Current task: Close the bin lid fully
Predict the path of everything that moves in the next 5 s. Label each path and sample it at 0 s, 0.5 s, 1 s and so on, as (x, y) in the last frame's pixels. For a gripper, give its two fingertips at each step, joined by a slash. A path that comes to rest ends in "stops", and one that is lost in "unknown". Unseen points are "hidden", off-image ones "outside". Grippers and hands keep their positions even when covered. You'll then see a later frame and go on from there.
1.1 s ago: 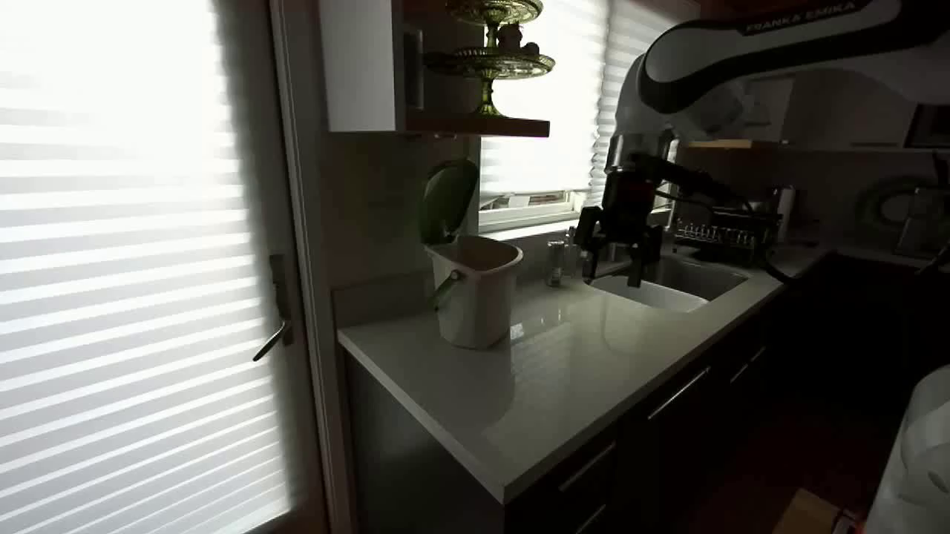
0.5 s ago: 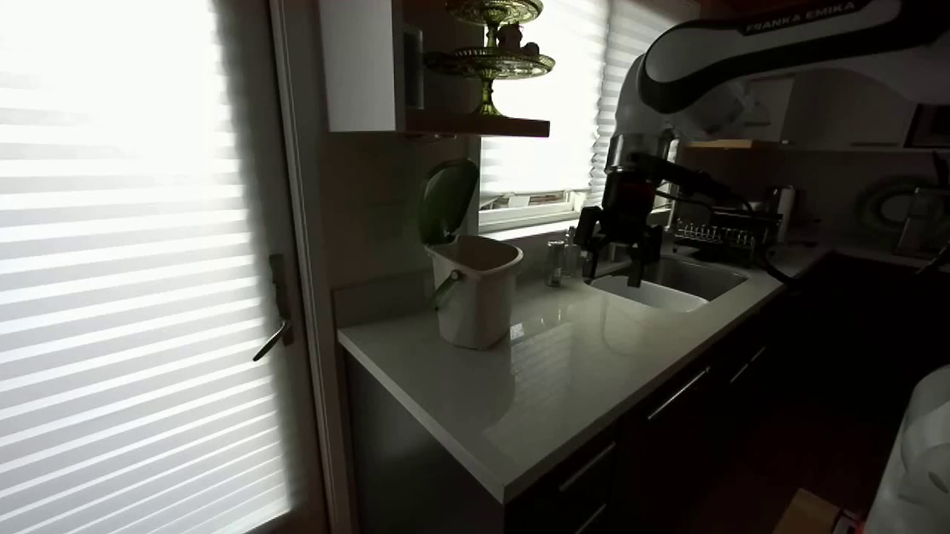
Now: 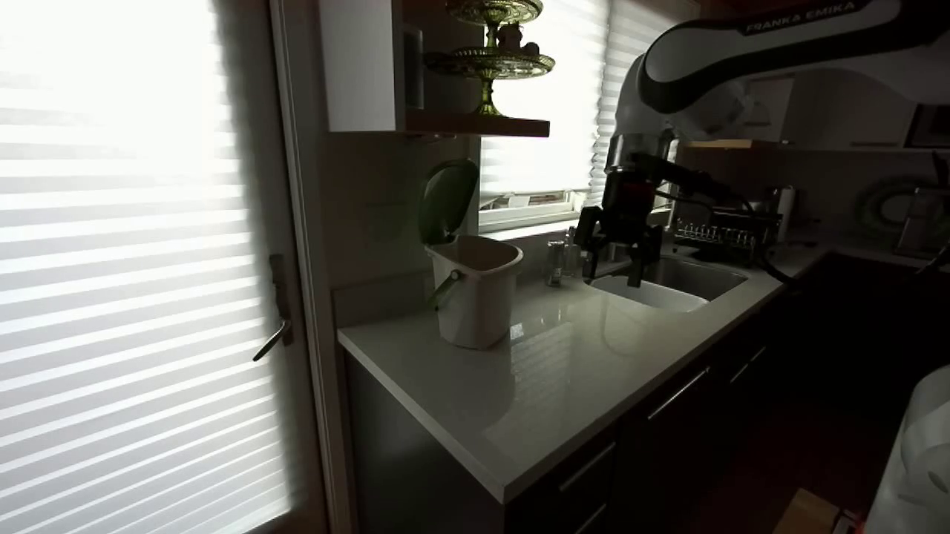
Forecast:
gripper: (632, 287)/(591, 280) (618, 277)/(583, 281) (573, 267)/(546, 288) (515, 247)/(497, 281) (499, 239)/(482, 274) (481, 224)/(468, 263) (429, 207)/(421, 249) (395, 205)/(388, 233) (385, 208)/(383, 212) (386, 199)/(385, 199) (389, 197)/(389, 197)

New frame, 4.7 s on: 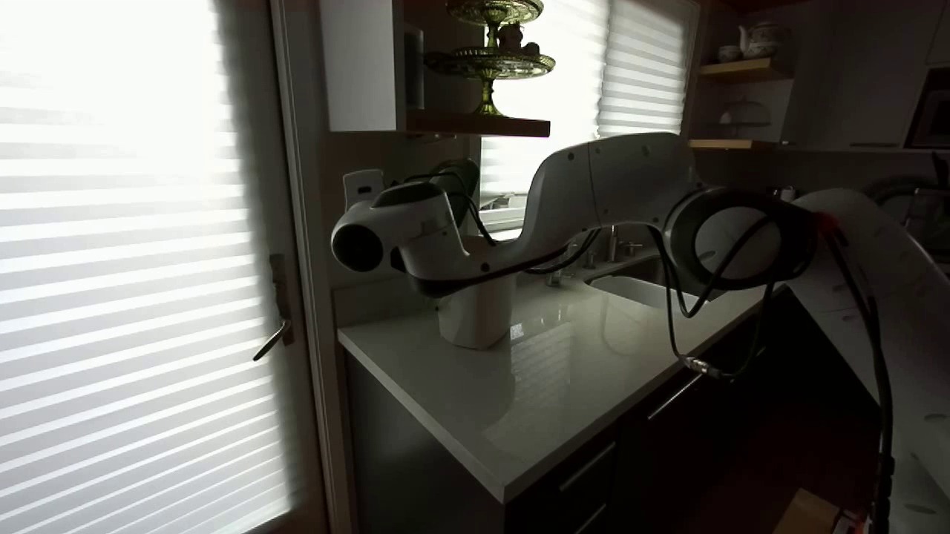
green bin lid: (448, 202) (448, 202) (451, 203) (457, 205) (473, 242) (478, 254) stops
gripper: (386, 198)/(386, 199) (397, 194)/(397, 194) (417, 187)/(417, 187) (432, 189)/(432, 190) (442, 192)/(442, 193) (441, 215)/(441, 216) (435, 227)/(434, 227) (418, 241)/(418, 241) (423, 252)/(422, 253) (495, 236)/(495, 236) (547, 215)/(547, 215)

